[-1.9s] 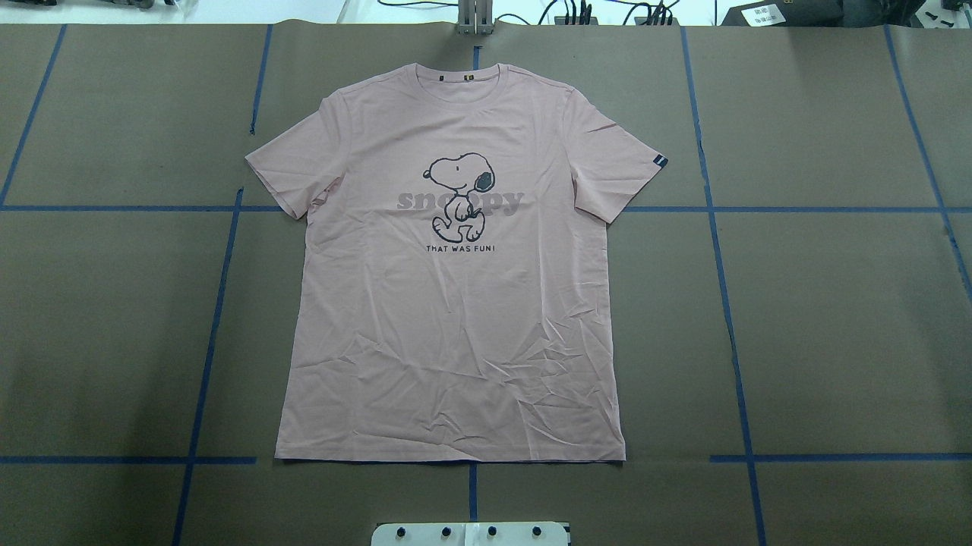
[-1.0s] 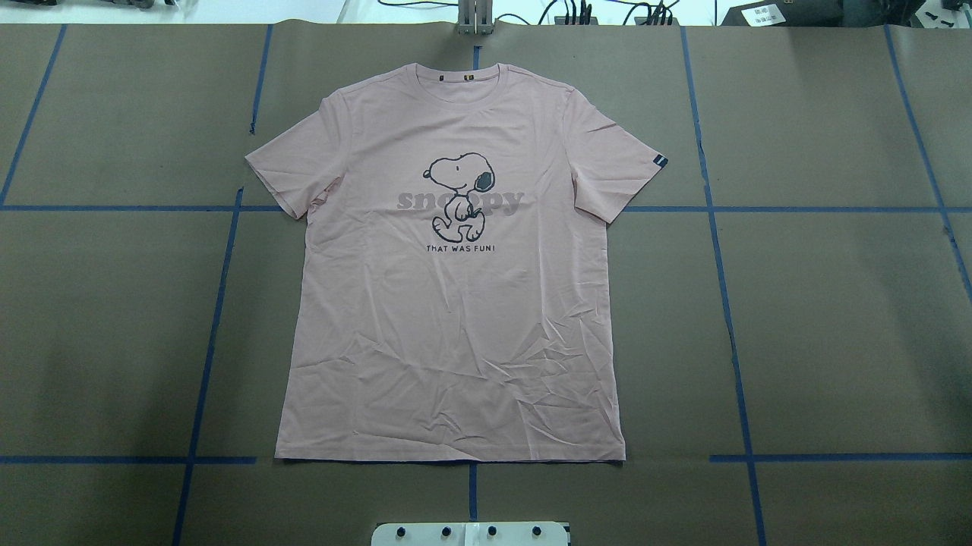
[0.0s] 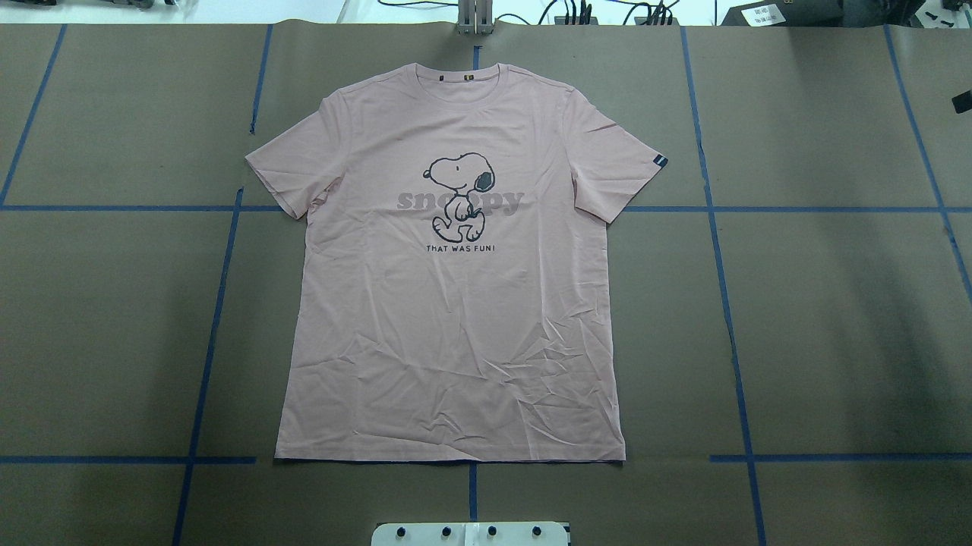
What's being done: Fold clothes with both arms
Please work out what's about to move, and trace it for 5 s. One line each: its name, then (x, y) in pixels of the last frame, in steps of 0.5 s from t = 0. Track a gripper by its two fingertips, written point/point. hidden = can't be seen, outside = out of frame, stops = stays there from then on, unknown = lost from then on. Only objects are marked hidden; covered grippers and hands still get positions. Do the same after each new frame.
robot's right gripper: (948, 107)/outside (780, 100)/(832, 94) (669, 132)/(719, 129) (654, 140)/(694, 139) (646, 154)/(681, 154) (641, 158)/(675, 158) (641, 158)/(673, 158) (642, 159)/(672, 159) (645, 161)/(672, 161) (649, 160)/(661, 160) (631, 144)/(633, 144)

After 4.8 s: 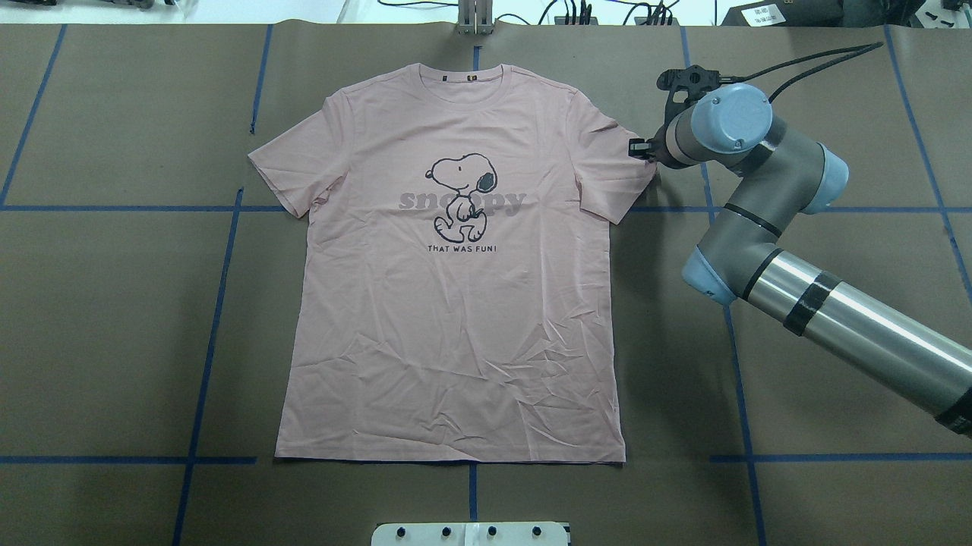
robot's left gripper: outside outside outside outside outside/(24, 122) (127, 107)/(162, 113) (215, 121)/(246, 125) (242, 141)/(271, 144) (248, 148)/(271, 149) (247, 153)/(270, 154) (253, 154)/(268, 154)
robot's right gripper: (642, 151)/(644, 151) (597, 128)/(598, 128) (543, 136)/(545, 136) (521, 139)/(540, 142) (556, 100)/(610, 94) (713, 70)/(764, 55) (761, 79)/(811, 63) (765, 82)/(815, 67) stops

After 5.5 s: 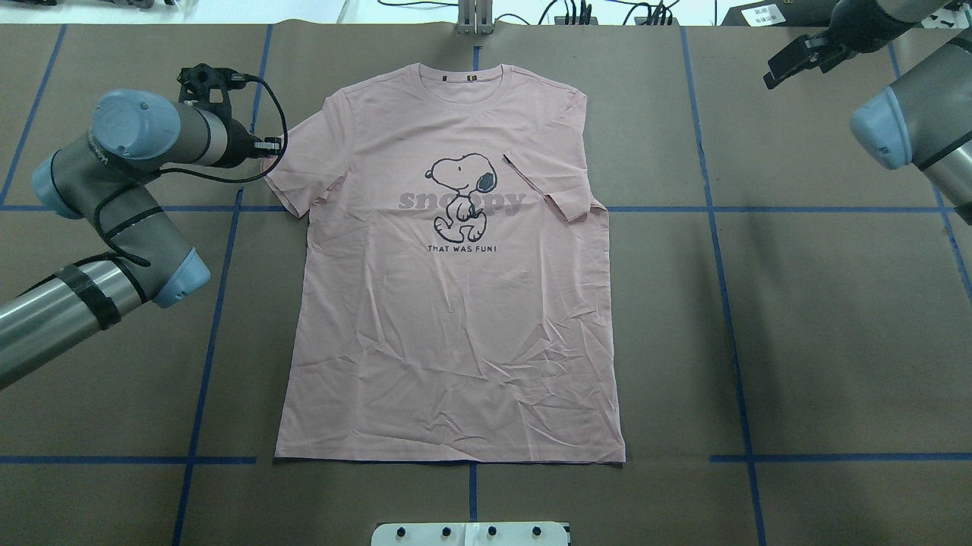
robot's left gripper: (274, 151)/(274, 151) (321, 126)/(322, 126) (387, 142)/(389, 142) (373, 148)/(408, 149) (346, 168)/(401, 171) (342, 274)/(398, 275) (317, 383)/(364, 380) (280, 433)/(318, 429) (273, 437)/(306, 434) (275, 444)/(306, 441) (286, 448)/(299, 447)
robot's right gripper: (767, 84)/(817, 69) (767, 84)/(817, 69) (766, 85)/(816, 69) (751, 86)/(802, 73) (668, 137)/(724, 135) (615, 288)/(675, 293) (579, 392)/(635, 401) (577, 414)/(633, 422) stops

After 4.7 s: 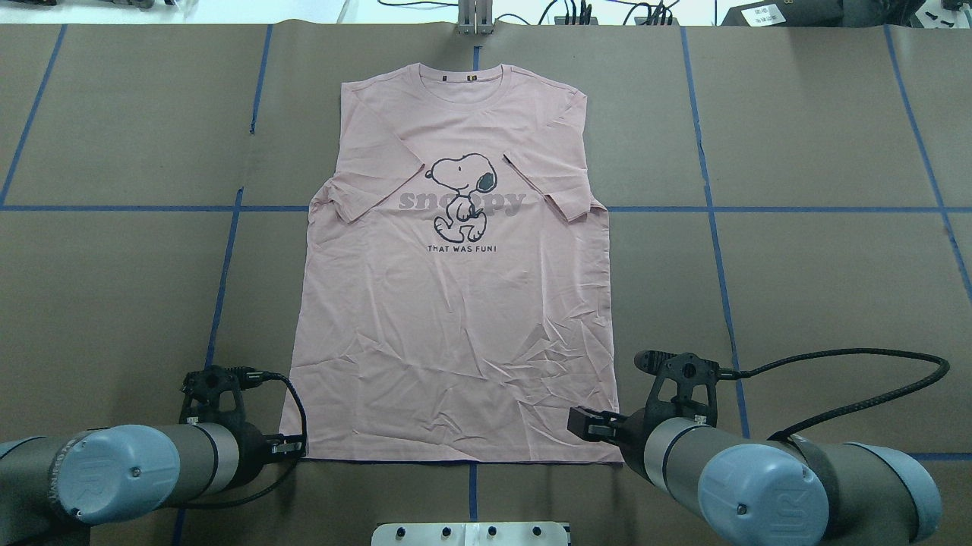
pink Snoopy T-shirt: (457, 271) (457, 271) (457, 271) (457, 271) (457, 271) (457, 271) (458, 271) (455, 319) (450, 347) (445, 295) (442, 276)
robot's left gripper: (277, 446)/(305, 444) (292, 448)/(293, 448) (295, 447)/(296, 447) (298, 447)/(298, 447) (298, 447)/(299, 447) (298, 447)/(299, 447) (299, 446)/(300, 446) (256, 481)/(258, 481) (227, 456)/(229, 456) (260, 290)/(261, 290) (265, 206)/(266, 206)
robot's right gripper: (580, 414)/(636, 423) (580, 415)/(637, 423) (579, 430)/(628, 440) (596, 449)/(631, 462) (601, 447)/(634, 459) (604, 448)/(622, 455) (613, 435)/(614, 435) (656, 451)/(658, 452) (682, 444)/(684, 445) (623, 288)/(625, 288) (591, 194)/(593, 195)

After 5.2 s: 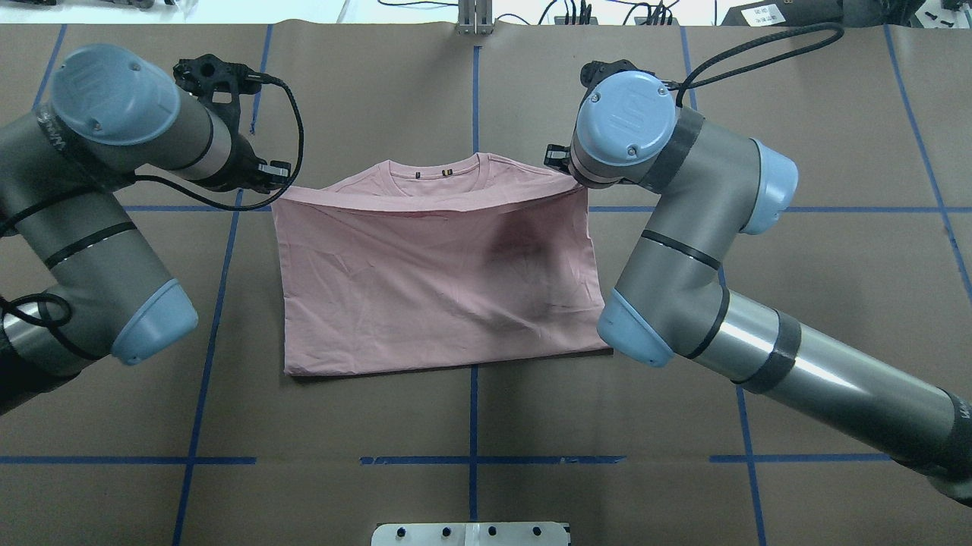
pink Snoopy T-shirt: (440, 270) (441, 268) (444, 267) (445, 267) (445, 267) (445, 267) (445, 267) (432, 258) (418, 249) (402, 237) (376, 215)
robot's left gripper: (267, 187)/(268, 187) (278, 182)/(279, 182) (281, 192)/(292, 193) (250, 192)/(300, 201) (234, 268)/(285, 266) (272, 327)/(304, 322) (283, 351)/(310, 348) (298, 356)/(299, 356) (274, 323)/(274, 323) (229, 208)/(229, 208) (231, 105)/(231, 105)
robot's right gripper: (584, 176)/(586, 176) (573, 167)/(575, 168) (576, 173)/(583, 174) (570, 168)/(612, 167) (591, 171)/(647, 166) (595, 170)/(651, 165) stops

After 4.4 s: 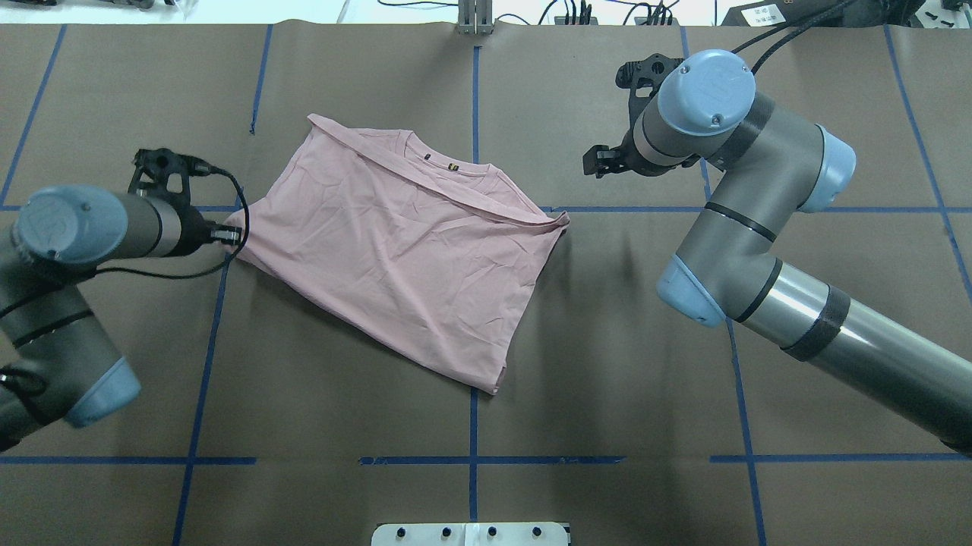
pink Snoopy T-shirt: (407, 241) (381, 219) (356, 197) (351, 193) (351, 193) (351, 193) (351, 193) (352, 193) (360, 196) (404, 217) (433, 234)
robot's left gripper: (231, 234)/(231, 234) (234, 117)/(235, 117) (207, 92)/(227, 97) (193, 84)/(243, 101) stops
robot's right gripper: (599, 173)/(654, 168) (599, 171)/(655, 167) (597, 167)/(652, 163) (512, 150)/(559, 159) (444, 164)/(480, 174) (447, 185)/(482, 190) (450, 200)/(480, 204) (461, 203)/(469, 204) (470, 201)/(471, 201) (528, 238)/(529, 239) (551, 295)/(552, 295)

